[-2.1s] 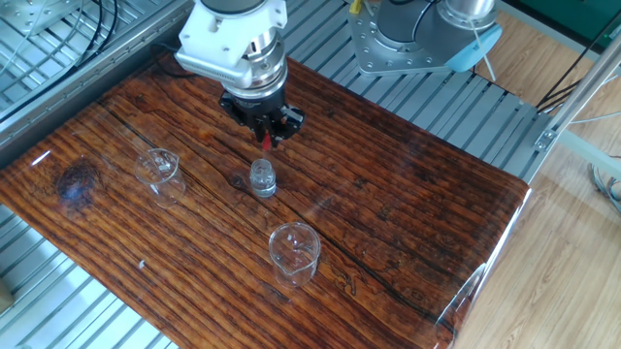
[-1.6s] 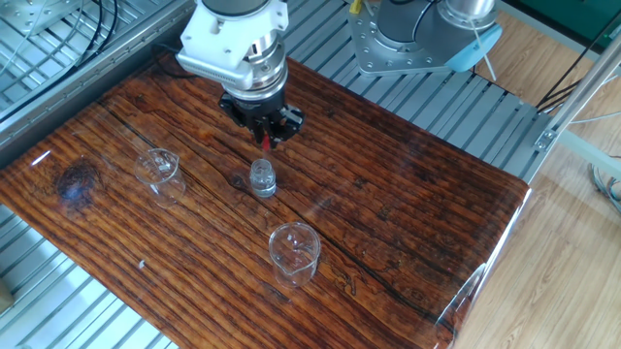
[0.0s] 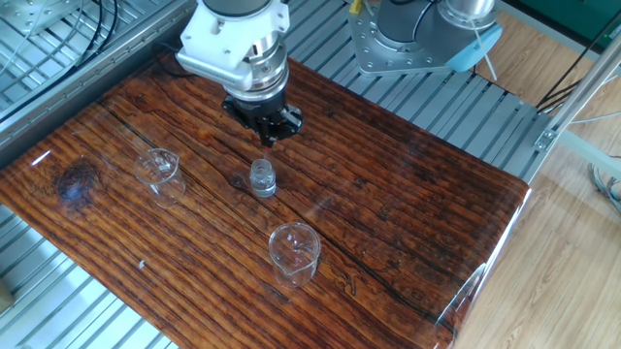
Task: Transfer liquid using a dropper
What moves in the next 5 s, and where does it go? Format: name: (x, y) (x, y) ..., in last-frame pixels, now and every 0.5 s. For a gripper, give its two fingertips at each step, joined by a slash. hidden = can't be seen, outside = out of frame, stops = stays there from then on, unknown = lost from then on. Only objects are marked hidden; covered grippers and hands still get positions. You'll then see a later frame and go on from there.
gripper: (273, 143)/(265, 140) (276, 145)/(261, 140) (280, 145)/(258, 139) (272, 149)/(249, 142) (264, 156)/(239, 149) (269, 163)/(244, 161) (270, 161)/(245, 162) (271, 162)/(247, 165) (266, 160)/(243, 164) (267, 161)/(248, 165) (268, 159)/(249, 163)

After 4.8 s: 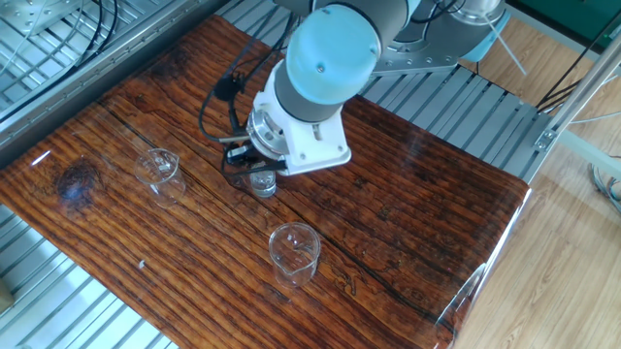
glass dropper with red bulb: (260, 163) (260, 163) (260, 163) (260, 163) (258, 165) (252, 167) (249, 163) (245, 151) (243, 141) (240, 132) (227, 124)
gripper: (267, 159)/(248, 163) (268, 158)/(251, 162) (266, 158)/(250, 162) (262, 158)/(249, 161) (258, 158)/(250, 160) (256, 156)/(251, 157) (254, 149)/(250, 150) (246, 140)/(245, 140) (242, 128)/(240, 128) (242, 117)/(241, 117) (226, 102)/(225, 102)

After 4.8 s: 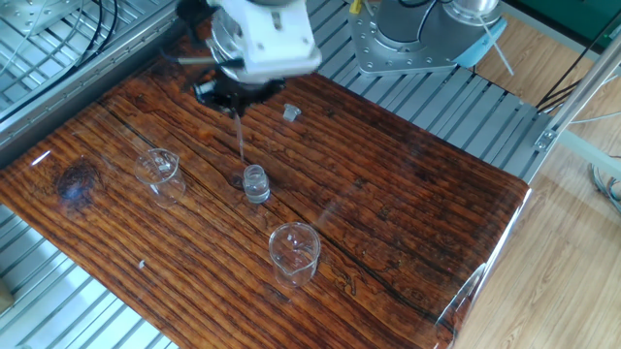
glass dropper with red bulb: (239, 128) (210, 117) (180, 106) (158, 113) (151, 128) (148, 142) (150, 148) (153, 151) (155, 156) (157, 161) (158, 164)
gripper: (237, 111)/(236, 112) (213, 95)/(212, 95) (187, 90)/(186, 90) (161, 91)/(160, 91) (147, 106)/(146, 106) (146, 121)/(145, 121) (146, 124)/(145, 124) (150, 127)/(148, 127) (152, 133)/(150, 134) (152, 140)/(151, 141) (153, 148)/(152, 149)

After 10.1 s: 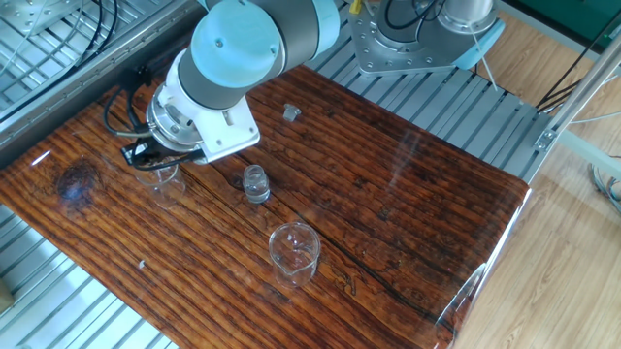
gripper: (155, 159)/(154, 159) (156, 158)/(154, 159) (156, 154)/(155, 155) (157, 152)/(156, 153) (158, 153)/(156, 154) (158, 153)/(156, 154) (158, 153)/(155, 154) (163, 152)/(153, 156) (163, 152)/(151, 156) (163, 151)/(151, 155) (168, 145)/(147, 153)

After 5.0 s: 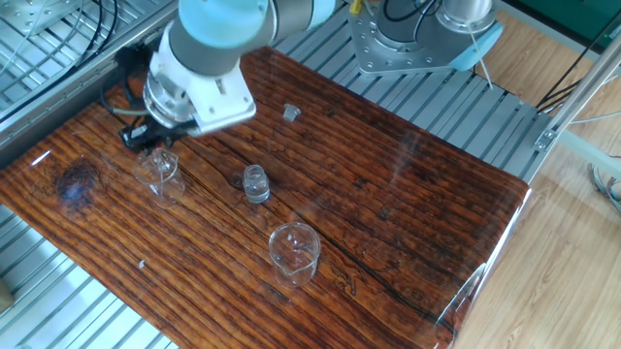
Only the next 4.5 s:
gripper: (169, 144)/(147, 151) (171, 136)/(147, 142) (172, 132)/(146, 135) (179, 126)/(153, 125) (180, 127)/(156, 125) (176, 129)/(151, 126) (174, 128)/(150, 124) (182, 130)/(158, 126) (189, 132)/(162, 129) (211, 134)/(179, 131)

